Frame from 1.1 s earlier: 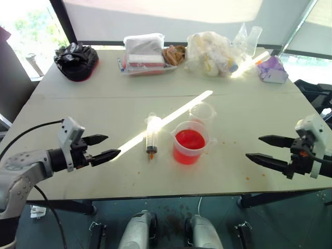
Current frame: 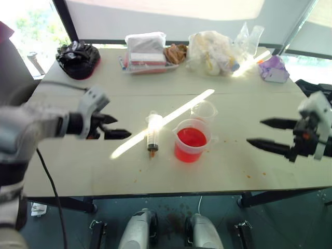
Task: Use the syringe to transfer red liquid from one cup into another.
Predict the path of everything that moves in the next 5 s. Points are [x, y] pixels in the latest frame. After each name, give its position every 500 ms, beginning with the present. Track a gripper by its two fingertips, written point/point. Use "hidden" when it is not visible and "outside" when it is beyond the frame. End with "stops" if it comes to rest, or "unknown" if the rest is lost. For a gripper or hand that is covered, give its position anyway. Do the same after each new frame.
clear syringe with orange tip: [153, 134] [157, 133] [157, 132] [176, 112] [199, 88] [215, 74] [214, 84] [213, 100] [210, 108] stops
left gripper: [132, 134]/[118, 121] [160, 129]/[154, 119] [167, 129]/[157, 123] [187, 112]/[177, 103] [212, 90]/[201, 78] [229, 76]/[216, 64] [229, 87]/[217, 75] [228, 101]/[215, 89] [225, 109]/[212, 97] [223, 110]/[211, 99] [222, 110]/[211, 99]
right gripper: [246, 140]/[260, 121] [224, 131]/[237, 108] [221, 130]/[238, 109] [229, 98]/[252, 73] [240, 56]/[270, 27] [239, 44]/[272, 11] [235, 51]/[268, 20] [228, 69]/[255, 41] [222, 80]/[241, 60] [223, 81]/[228, 74] [224, 77]/[227, 70]

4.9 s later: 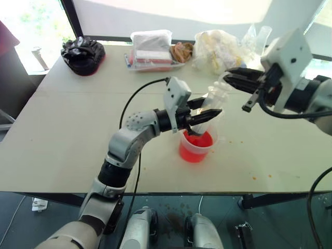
clear syringe with orange tip: [209, 108] [214, 104] [225, 92] [221, 57] [217, 22] [232, 61] [230, 70] [224, 74] [224, 76] [223, 80] [187, 92]
left gripper: [222, 110]/[211, 99] [225, 110]/[213, 98] [238, 96]/[223, 84] [236, 55]/[220, 45] [235, 14]/[216, 7] [245, 66]/[230, 57] [241, 72]/[227, 63] [235, 75]/[222, 67] [237, 76]/[223, 68] [236, 77]/[222, 68] [199, 87]/[188, 81]
right gripper: [223, 78]/[227, 71] [230, 73]/[234, 65] [253, 63]/[260, 54] [271, 57]/[291, 43] [289, 51]/[323, 33] [251, 32]/[285, 5] [248, 34]/[282, 8] [239, 40]/[245, 30] [241, 44]/[244, 37] [237, 49]/[240, 44] [226, 77]/[240, 62]

